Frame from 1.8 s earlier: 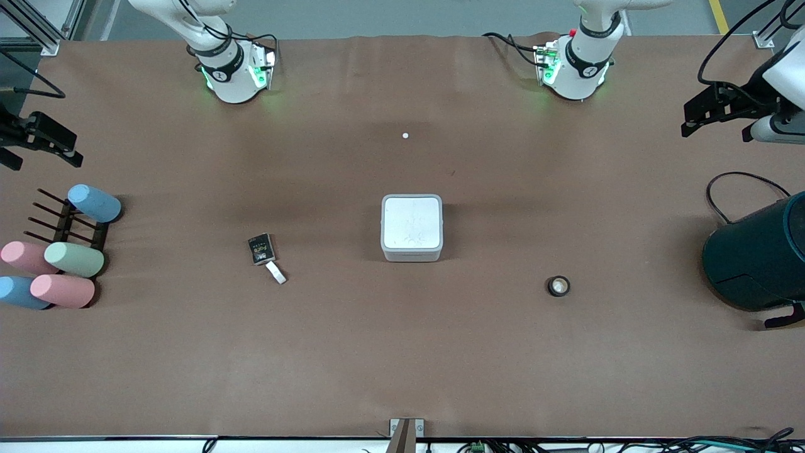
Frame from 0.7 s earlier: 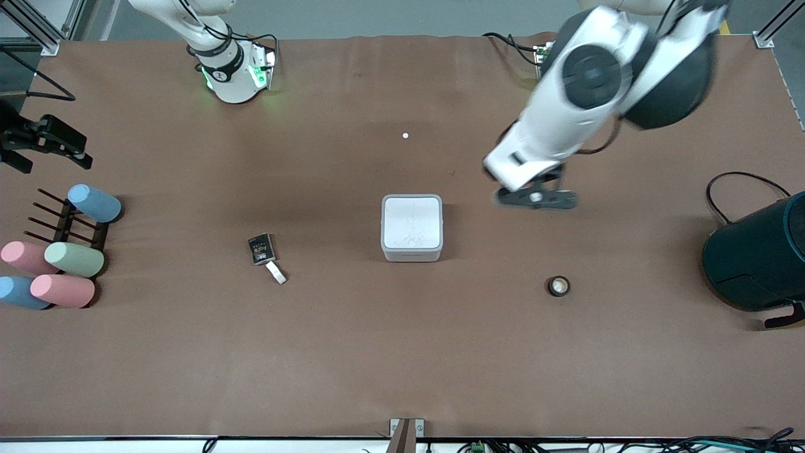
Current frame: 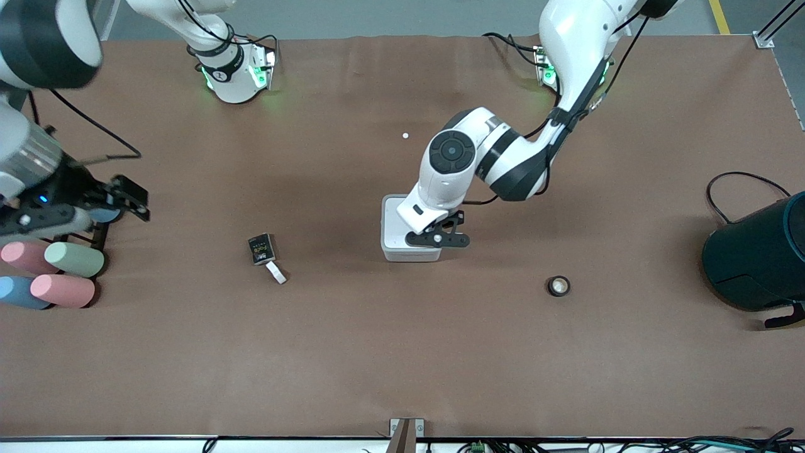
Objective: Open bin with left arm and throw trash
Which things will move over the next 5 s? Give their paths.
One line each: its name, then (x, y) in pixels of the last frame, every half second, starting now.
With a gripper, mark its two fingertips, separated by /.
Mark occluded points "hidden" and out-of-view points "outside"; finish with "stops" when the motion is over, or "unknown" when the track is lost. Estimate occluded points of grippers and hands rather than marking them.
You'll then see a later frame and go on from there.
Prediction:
white bin lid: (413, 223) (413, 223) (413, 223) hidden (411, 193) stops
robot's left gripper: (431, 228)/(431, 228) (415, 224)/(416, 224) (412, 223)/(412, 223) (422, 224)/(424, 224) (512, 234)/(534, 236) (550, 259)/(591, 266) (550, 275)/(586, 284) (544, 278)/(578, 286) (548, 281)/(571, 287) stops
robot's right gripper: (94, 228)/(146, 218) (174, 275)/(216, 262) (237, 285)/(272, 270) (251, 289)/(283, 274) (262, 287)/(289, 274) (269, 284)/(286, 276) (273, 282)/(282, 277) (272, 282)/(280, 278) (291, 281)/(299, 278) (350, 256)/(359, 254) (397, 226)/(406, 225)

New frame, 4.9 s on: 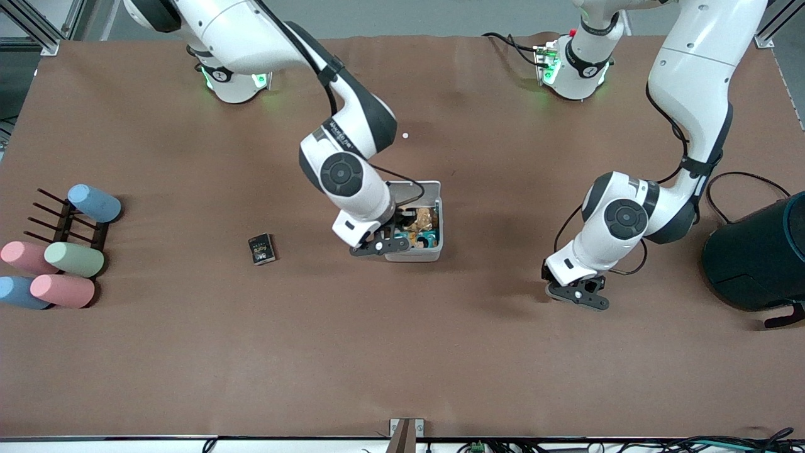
robot's left gripper: (551, 284)/(571, 291) (546, 281)/(566, 288) (542, 280)/(562, 287) (529, 273)/(550, 279) (458, 233)/(479, 235) (425, 208)/(446, 206) (417, 209)/(436, 207) (418, 223)/(438, 221) (418, 225)/(438, 222) (408, 224)/(443, 220) (427, 233)/(465, 230)
robot's right gripper: (392, 229)/(401, 228) (398, 225)/(416, 223) (390, 232)/(419, 228) (348, 256)/(378, 250) (300, 274)/(332, 264) (269, 279)/(301, 266) (239, 272)/(271, 258) (238, 268)/(269, 254) (242, 267)/(270, 254) (249, 266)/(270, 257) (256, 264)/(267, 259)

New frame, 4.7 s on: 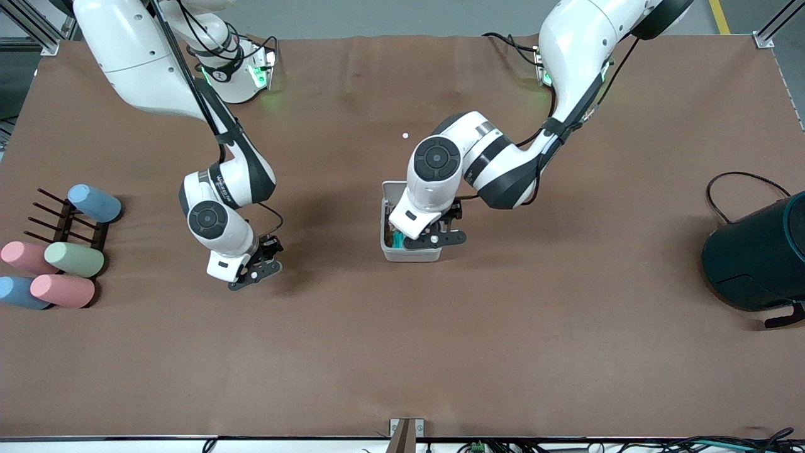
small black box: (262, 249) (263, 250) (264, 251) (294, 247) (334, 240) (372, 232) (399, 222) (403, 221) stops
robot's left gripper: (407, 224)/(444, 220) (468, 237)/(510, 236) (581, 207)/(629, 210) (611, 159)/(662, 163) (653, 159)/(705, 165) (672, 159)/(725, 164) stops
robot's right gripper: (251, 265)/(270, 257) (257, 263)/(265, 260) (258, 265)/(263, 263) (273, 266)/(278, 264) (327, 256)/(332, 255) (368, 242)/(373, 242) (393, 235)/(398, 235) (396, 233)/(402, 232) (387, 233)/(411, 230) (381, 235)/(415, 231) (354, 260)/(390, 256)

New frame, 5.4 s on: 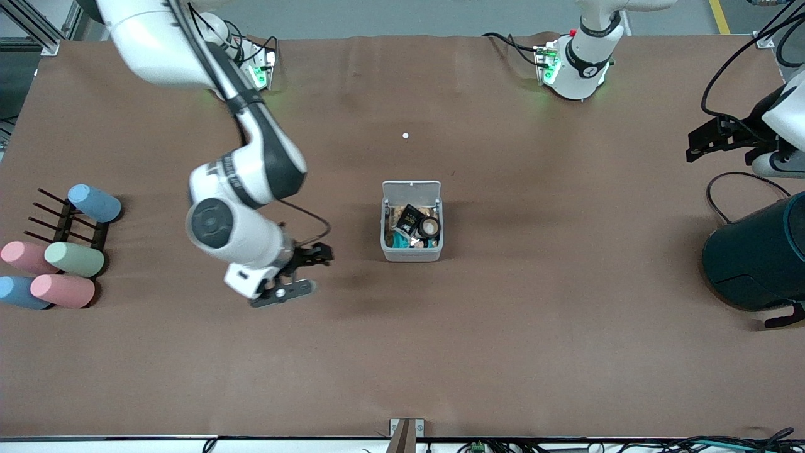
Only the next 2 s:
robot's right gripper: (290, 273)/(326, 262) (205, 262)/(242, 252) (114, 224)/(157, 220) (39, 183)/(87, 182) (24, 173)/(74, 173)

